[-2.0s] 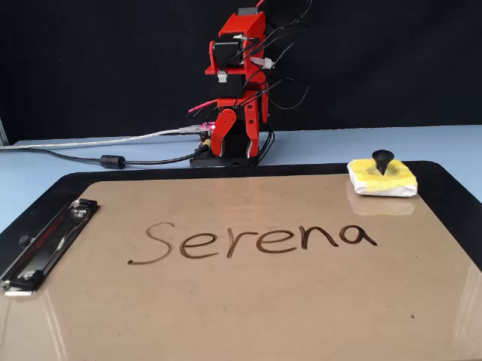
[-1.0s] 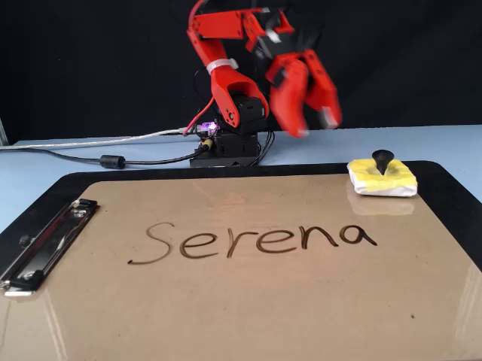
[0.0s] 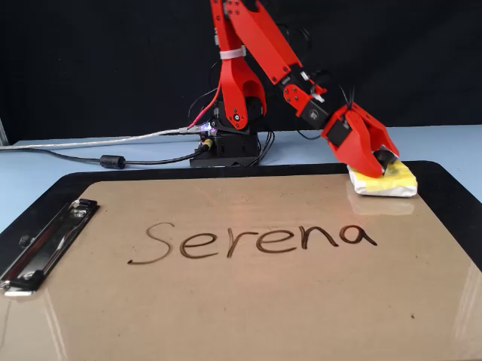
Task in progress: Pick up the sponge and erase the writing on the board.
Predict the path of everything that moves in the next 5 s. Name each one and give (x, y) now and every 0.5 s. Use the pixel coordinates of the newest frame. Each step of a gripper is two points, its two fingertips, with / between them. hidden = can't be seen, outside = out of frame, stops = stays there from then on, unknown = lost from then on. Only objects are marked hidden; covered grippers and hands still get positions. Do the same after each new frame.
yellow and white sponge with black knob: (383, 177) (384, 176) (371, 162) (190, 172) (164, 191) (160, 210) (189, 209) (175, 215) (162, 220) (154, 228) (151, 237)
red robot gripper: (379, 176)/(396, 159) (386, 175)/(398, 162) (373, 159)/(386, 148) (173, 165)/(194, 168) (144, 187)/(165, 193) (137, 209)/(158, 215) (167, 212)/(183, 214) (152, 213)/(167, 216) (138, 215)/(152, 219) (128, 222)/(142, 226) (122, 233)/(137, 236)

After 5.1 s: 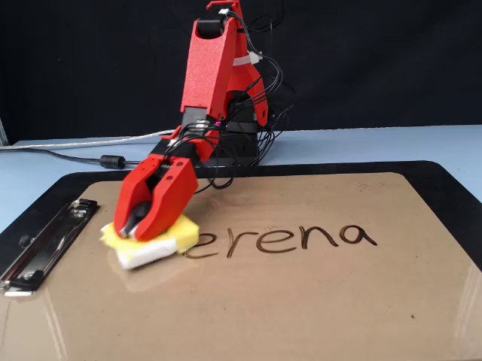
yellow and white sponge with black knob: (150, 238) (180, 231) (201, 223) (210, 213) (220, 204) (225, 217) (230, 231) (240, 202) (257, 227) (275, 226) (267, 198)
red robot gripper: (121, 235)/(136, 238) (157, 230)/(171, 232) (183, 224)/(197, 225) (194, 217)/(209, 217) (206, 209)/(220, 210) (211, 223)/(226, 223) (216, 237)/(233, 236) (229, 207)/(245, 207) (249, 230)/(267, 229) (271, 233)/(288, 231) (263, 204)/(278, 202)

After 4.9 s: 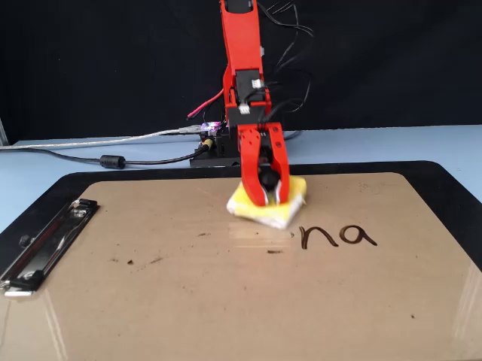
yellow and white sponge with black knob: (267, 199) (264, 196) (274, 201) (288, 208) (303, 215) (316, 221) (328, 226) (356, 223) (336, 198) (316, 199) (176, 190)
red robot gripper: (264, 205)/(279, 202) (259, 202)/(274, 200) (271, 207)/(287, 205) (287, 214)/(305, 211) (304, 221)/(322, 217) (317, 226)/(336, 221) (331, 231)/(350, 226) (363, 231)/(380, 223) (340, 206)/(358, 198) (316, 205)/(333, 198) (152, 189)/(168, 191)

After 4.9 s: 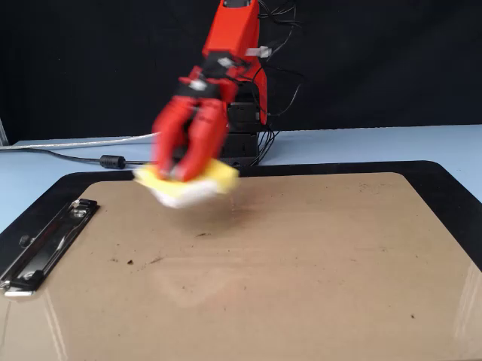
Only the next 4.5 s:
yellow and white sponge with black knob: (186, 178) (137, 238) (171, 230) (205, 221) (314, 188) (386, 166) (386, 185) stops
red robot gripper: (163, 178)/(178, 179) (110, 235)/(125, 239) (149, 229)/(164, 232) (188, 224)/(203, 224) (314, 191)/(329, 185) (398, 162)/(413, 151) (375, 148)/(396, 135) (252, 156)/(284, 153) (227, 158)/(261, 158) (227, 158)/(261, 159)

